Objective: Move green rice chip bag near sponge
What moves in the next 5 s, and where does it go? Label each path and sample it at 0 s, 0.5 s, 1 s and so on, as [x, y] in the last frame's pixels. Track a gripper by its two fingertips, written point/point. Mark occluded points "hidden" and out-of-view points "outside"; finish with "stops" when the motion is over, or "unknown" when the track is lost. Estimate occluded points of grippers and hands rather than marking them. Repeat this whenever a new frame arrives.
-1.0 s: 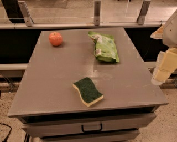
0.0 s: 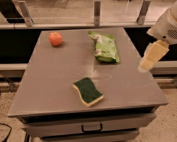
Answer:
green rice chip bag: [105, 47] [105, 47] [105, 47] [105, 47] [104, 47] [102, 48] [101, 48] [101, 48] [101, 48] [101, 48] [101, 46]
robot gripper with yellow fingers: [141, 70]/[147, 32] [119, 57]/[134, 30] [103, 51]/[118, 29] [97, 53]/[111, 34] [93, 56]/[106, 37] [92, 57]/[104, 38] [92, 57]/[103, 39] [92, 57]/[103, 39] [92, 57]/[103, 39] [93, 54]/[102, 39] [98, 44]/[100, 40]

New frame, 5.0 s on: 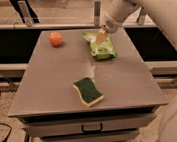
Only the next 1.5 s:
robot gripper with yellow fingers: [98, 44]/[100, 40] [97, 40]/[99, 37] [94, 43]/[102, 32] [90, 48]/[105, 27]

